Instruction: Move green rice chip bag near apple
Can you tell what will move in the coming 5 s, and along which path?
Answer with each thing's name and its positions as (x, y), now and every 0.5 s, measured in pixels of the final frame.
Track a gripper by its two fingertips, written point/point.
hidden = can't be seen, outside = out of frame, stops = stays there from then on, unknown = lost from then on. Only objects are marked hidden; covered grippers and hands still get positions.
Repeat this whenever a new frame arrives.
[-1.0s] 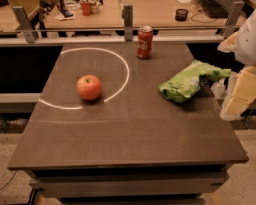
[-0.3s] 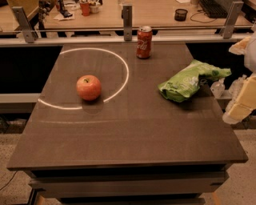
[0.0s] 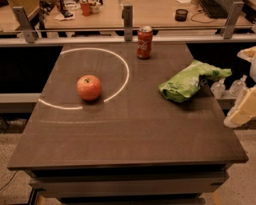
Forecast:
green rice chip bag: (191, 80) (191, 80) (191, 80) (191, 80) (191, 80) (191, 79) (189, 77) (187, 78) (186, 77) (181, 68) (172, 60)
robot gripper: (227, 124)/(238, 54) (224, 118)/(241, 52) (218, 106)/(240, 44) (211, 99)/(230, 42) (202, 96)/(219, 43) (197, 94)/(208, 48) (194, 86)/(200, 60) (195, 80)/(198, 65) (197, 74)/(199, 64) (192, 65)/(195, 54) (183, 56)/(186, 46)

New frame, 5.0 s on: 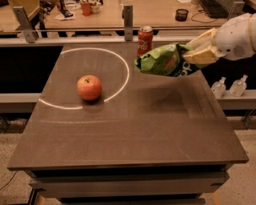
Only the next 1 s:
green rice chip bag: (172, 60) (156, 58) (140, 56)
robot gripper: (183, 56)/(186, 46) (166, 54)/(169, 44) (149, 52)/(153, 42)

